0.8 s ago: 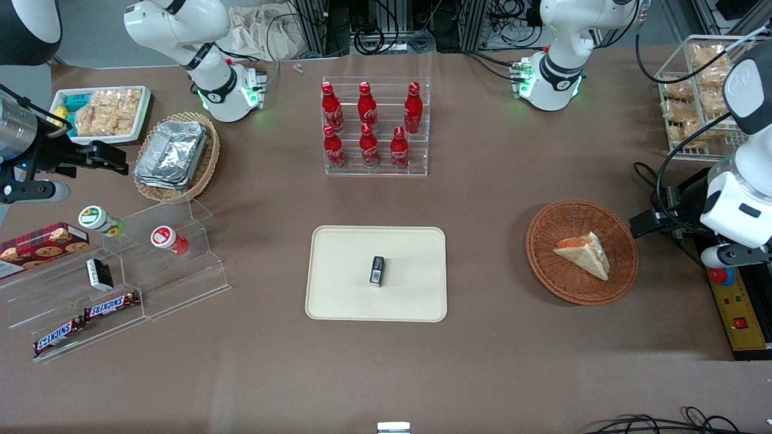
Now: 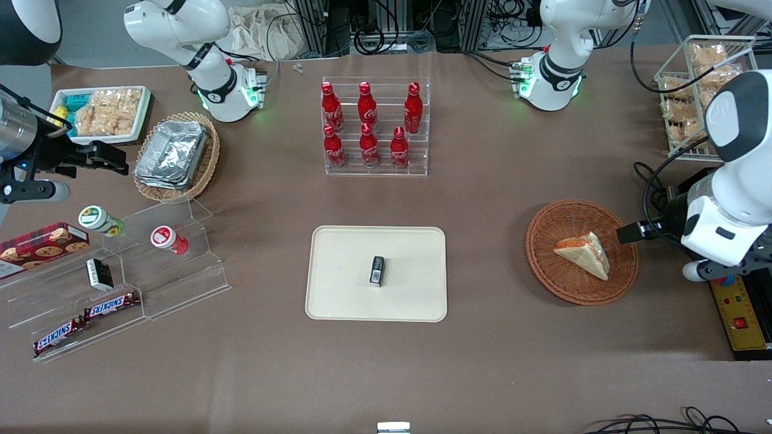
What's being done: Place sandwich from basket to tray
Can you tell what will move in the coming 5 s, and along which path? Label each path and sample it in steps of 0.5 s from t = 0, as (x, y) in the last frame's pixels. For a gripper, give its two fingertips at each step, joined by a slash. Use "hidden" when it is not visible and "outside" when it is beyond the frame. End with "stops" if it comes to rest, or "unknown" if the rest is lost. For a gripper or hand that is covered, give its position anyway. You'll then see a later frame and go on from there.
triangular sandwich: (585, 254) (585, 254) (585, 254) (585, 254) (585, 254) (585, 254) (585, 254) (588, 251) (568, 243) (502, 244) hidden
gripper: (622, 247)/(665, 236) (610, 266)/(635, 238) (595, 271)/(614, 243) (588, 260)/(605, 233) (589, 261)/(604, 234) (585, 265)/(595, 239) (583, 261)/(587, 250) (592, 252)/(595, 246) (582, 245)/(587, 240) (485, 239)/(492, 237) (436, 258)/(442, 257)

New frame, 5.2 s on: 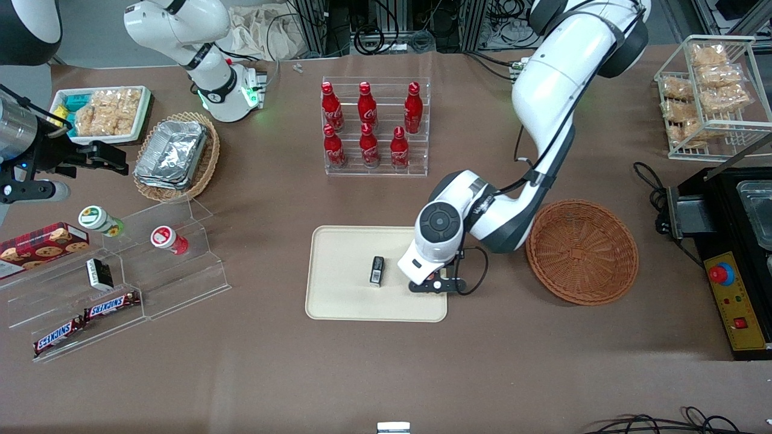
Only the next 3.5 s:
gripper: (432, 264)/(438, 263) (425, 270)/(431, 270) (422, 272)/(434, 273) (411, 274)/(444, 275) (416, 275)/(452, 274) (473, 255)/(513, 250) (555, 227)/(599, 222) (607, 213)/(650, 205)

